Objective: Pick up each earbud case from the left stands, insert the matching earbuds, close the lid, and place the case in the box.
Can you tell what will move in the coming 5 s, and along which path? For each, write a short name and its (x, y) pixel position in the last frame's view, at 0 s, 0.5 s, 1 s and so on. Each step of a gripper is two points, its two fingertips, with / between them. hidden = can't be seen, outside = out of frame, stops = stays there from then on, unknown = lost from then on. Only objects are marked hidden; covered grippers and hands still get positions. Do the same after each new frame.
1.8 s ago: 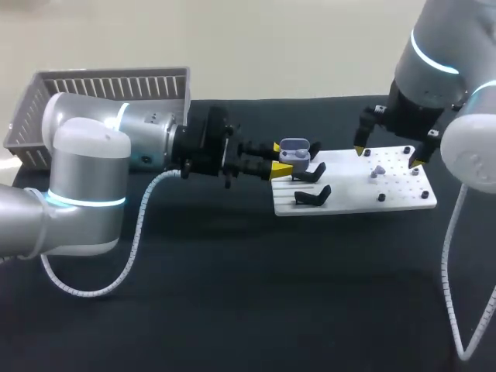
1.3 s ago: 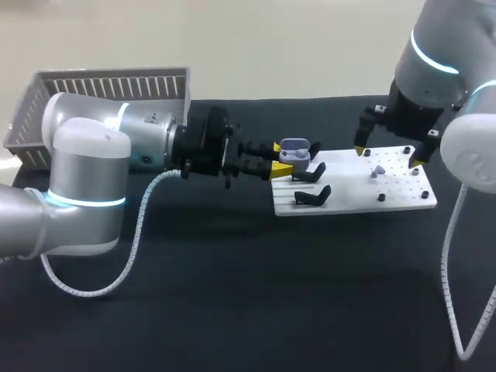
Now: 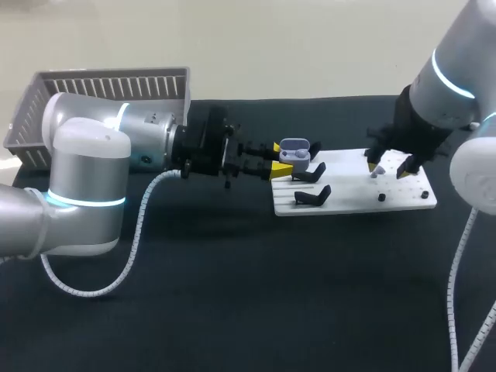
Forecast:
lavender earbud: (380, 170) (380, 170) (380, 170) (381, 161) (382, 151) (381, 140) (378, 131) (367, 128) (343, 130) (316, 137) (298, 142)
robot's right gripper: (373, 170)/(398, 176) (374, 171)/(394, 176) (373, 172)/(392, 177) (375, 173)/(386, 175) (377, 164)/(385, 165) (378, 142)/(387, 142) (372, 132)/(382, 131) (366, 131)/(375, 130) (334, 135)/(344, 132) (309, 142)/(319, 138) (292, 144)/(301, 140)

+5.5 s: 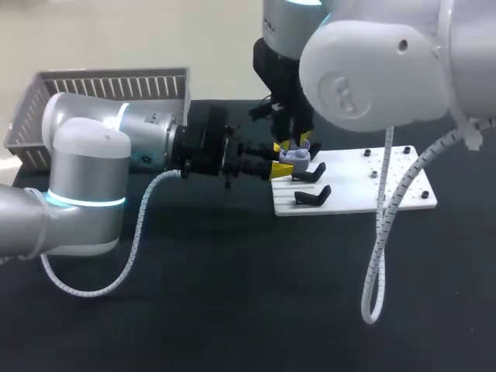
robot's right gripper: (288, 147)/(297, 143) (286, 149)/(295, 146) (286, 149)/(295, 146) (286, 150)/(295, 147) (285, 152)/(294, 149) (273, 148)/(303, 137) (294, 113)/(346, 103) (306, 120)/(356, 114) (304, 134)/(354, 127) (295, 141)/(346, 133) (301, 113)/(354, 104)

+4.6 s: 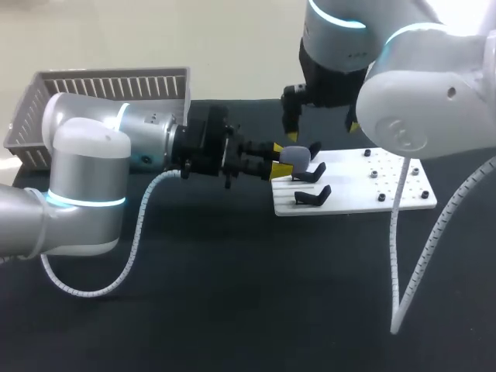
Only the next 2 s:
lavender earbud case: (295, 159) (295, 159) (271, 146) (200, 119) (157, 103)
robot's left gripper: (292, 159)/(291, 170) (292, 159)/(291, 170) (268, 147)/(268, 159) (196, 119)/(200, 130) (124, 102)/(132, 111)
robot's right gripper: (297, 137)/(348, 128) (303, 113)/(356, 102) (308, 116)/(352, 94) (312, 114)/(356, 92) (312, 115)/(356, 93)

